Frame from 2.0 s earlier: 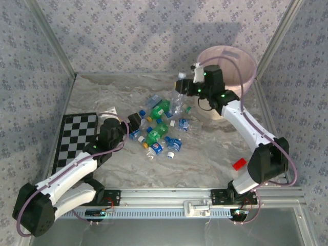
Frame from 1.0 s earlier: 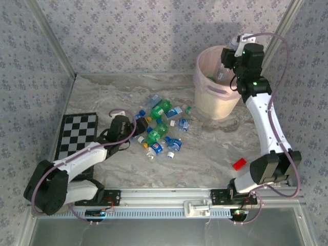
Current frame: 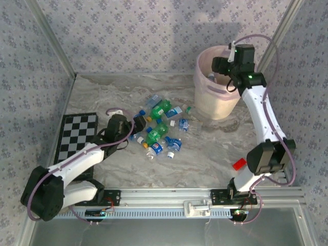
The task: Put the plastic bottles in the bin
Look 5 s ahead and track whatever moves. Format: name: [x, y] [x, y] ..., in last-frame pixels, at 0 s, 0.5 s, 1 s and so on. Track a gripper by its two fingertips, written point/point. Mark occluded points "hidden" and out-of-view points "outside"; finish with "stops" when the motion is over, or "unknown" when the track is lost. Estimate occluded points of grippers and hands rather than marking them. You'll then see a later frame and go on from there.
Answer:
blue-label bottle with white cap: [175, 143] [175, 143] [175, 143] [175, 143] [175, 143] [175, 143] [172, 141] [173, 107] [191, 88] [213, 75] [222, 72]
robot's left gripper: [128, 126]/[142, 119] [113, 124]/[127, 114] [112, 127]/[125, 117] [113, 130]/[126, 120] [113, 130]/[126, 120] [113, 130]/[126, 120] [113, 130]/[126, 120] [121, 129]/[135, 122] [136, 122]/[151, 119] [137, 125]/[152, 122] [136, 126]/[151, 123]
robot's right gripper: [217, 62]/[232, 63] [203, 73]/[220, 73] [168, 109]/[182, 109] [168, 128]/[184, 130] [169, 137]/[184, 140] [171, 137]/[181, 140] [168, 137]/[177, 139] [163, 107]/[171, 107] [195, 63]/[206, 61] [224, 55]/[237, 53] [216, 67]/[227, 67]

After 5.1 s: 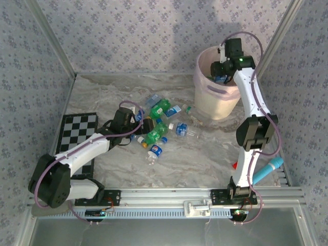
Pepsi bottle with blue cap: [156, 151] [156, 151] [156, 151] [156, 151] [156, 151] [157, 151] [159, 146] [159, 125] [157, 111] [155, 109] [155, 108]
robot's left gripper: [135, 126]/[151, 124] [135, 126]/[151, 123] [136, 125]/[152, 123] [140, 128]/[156, 128] [144, 147]/[160, 152] [145, 155]/[158, 159] [149, 154]/[159, 157] [152, 129]/[162, 132] [151, 116]/[162, 119] [150, 115]/[160, 118] [141, 116]/[157, 118]
robot's right gripper: [215, 71]/[225, 70] [212, 73]/[226, 73] [207, 66]/[228, 62] [191, 73]/[212, 68] [181, 100]/[199, 98] [176, 99]/[194, 97] [176, 99]/[194, 97] [171, 97]/[187, 97] [158, 96]/[168, 95] [149, 104]/[155, 103] [148, 105]/[153, 105]

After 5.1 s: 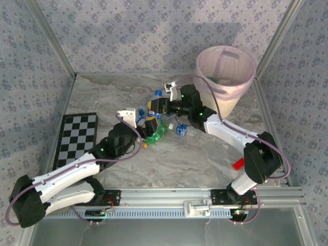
Pepsi bottle with blue cap: [155, 108] [170, 96] [215, 60] [220, 68] hidden hidden hidden hidden hidden hidden hidden
robot's left gripper: [138, 115]/[154, 117] [112, 131]/[127, 123] [122, 129]/[137, 122] [127, 127]/[142, 121] [128, 126]/[143, 121] [127, 126]/[143, 121] [124, 125]/[140, 120] [121, 126]/[137, 119] [121, 127]/[137, 120] [120, 126]/[135, 119] [118, 127]/[134, 120]
robot's right gripper: [149, 104]/[154, 104] [162, 92]/[171, 89] [205, 53]/[217, 52] [217, 58]/[229, 57] [211, 77]/[223, 75] [208, 72]/[228, 68] [184, 75]/[206, 68] [168, 109]/[185, 100] [169, 132]/[181, 119] [176, 137]/[186, 125] [180, 139]/[187, 129]

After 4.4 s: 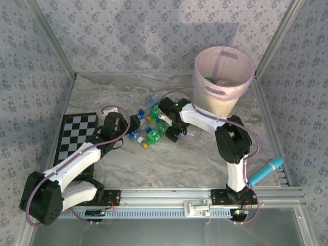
blue-label bottle with white cap: [184, 130] [184, 131] [183, 132] hidden [190, 73] [208, 62] [220, 60] [218, 76] [220, 79] hidden [221, 80]
robot's left gripper: [120, 126]/[136, 119] [118, 127]/[134, 120] [118, 127]/[134, 120] [118, 127]/[134, 120] [119, 128]/[135, 120] [120, 127]/[135, 120] [116, 129]/[131, 121] [115, 130]/[130, 122] [119, 132]/[133, 123] [124, 137]/[137, 127] [126, 140]/[137, 131]
robot's right gripper: [175, 138]/[185, 126] [180, 139]/[187, 129] [181, 138]/[187, 130] [174, 130]/[180, 122] [178, 86]/[187, 80] [210, 50]/[221, 47] [214, 64]/[223, 64] [207, 67]/[225, 69] [212, 56]/[233, 58] [189, 79]/[208, 75] [184, 84]/[203, 81]

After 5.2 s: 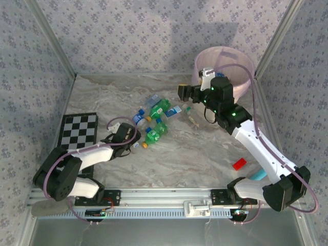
blue-label bottle with white cap: [131, 135] [130, 134] [136, 123] [143, 113] [148, 109] [153, 105] [186, 72] [211, 60] [213, 73] [214, 80] hidden
robot's left gripper: [126, 142]/[136, 133] [125, 138]/[133, 132] [129, 121]/[138, 119] [142, 117]/[150, 119] [144, 116]/[153, 118] [134, 114]/[149, 116] [121, 124]/[135, 119] [123, 128]/[136, 122] [127, 128]/[140, 121] [129, 130]/[143, 124] [144, 129]/[159, 127]
robot's right gripper: [181, 86]/[200, 82] [175, 89]/[192, 84] [156, 97]/[170, 91] [142, 102]/[152, 98] [140, 104]/[146, 102] [149, 95]/[154, 94] [185, 55]/[193, 54] [218, 48]/[228, 49] [212, 62]/[223, 64] [212, 55]/[231, 58] [186, 74]/[205, 72]

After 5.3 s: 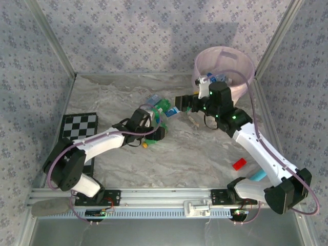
green bottle with yellow cap: [156, 134] [156, 134] [158, 131] [160, 119] [160, 114] [159, 112] [177, 91] [216, 61] [215, 70] [217, 79] [220, 84]
robot's left gripper: [146, 131]/[162, 132] [147, 138]/[161, 141] [153, 139]/[161, 141] [155, 124]/[163, 127] [156, 119]/[164, 122] [153, 117]/[164, 121] [136, 118]/[151, 118] [122, 129]/[135, 121] [119, 131]/[132, 122] stops
robot's right gripper: [177, 98]/[193, 94] [174, 104]/[190, 101] [173, 103]/[190, 100] [168, 101]/[184, 99] [158, 100]/[169, 100] [154, 100]/[161, 101] [173, 77]/[182, 77] [215, 47]/[226, 48] [217, 53]/[229, 55] [209, 58]/[226, 61] [219, 47]/[240, 50]

